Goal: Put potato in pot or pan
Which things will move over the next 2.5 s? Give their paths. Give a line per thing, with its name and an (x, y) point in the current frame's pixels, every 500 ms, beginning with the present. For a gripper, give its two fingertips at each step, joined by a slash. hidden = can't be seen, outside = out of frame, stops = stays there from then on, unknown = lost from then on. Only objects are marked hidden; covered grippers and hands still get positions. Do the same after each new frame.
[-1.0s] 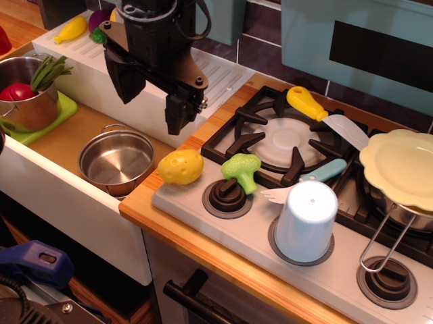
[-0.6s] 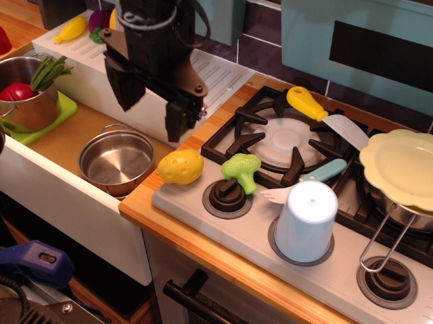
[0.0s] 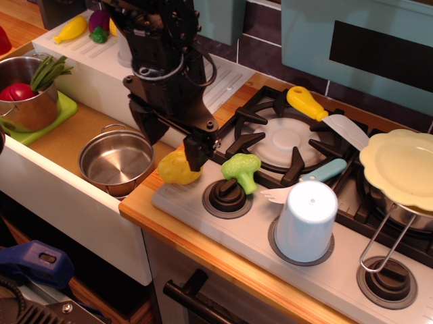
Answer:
yellow toy potato: (181, 167) (181, 167) (177, 169) (150, 151) (115, 128) (104, 119)
black robot gripper: (152, 144)/(195, 170) (161, 155)/(200, 179) (155, 168)/(196, 192) (131, 150)/(167, 174) (100, 128)/(131, 151) (92, 117)/(121, 141)

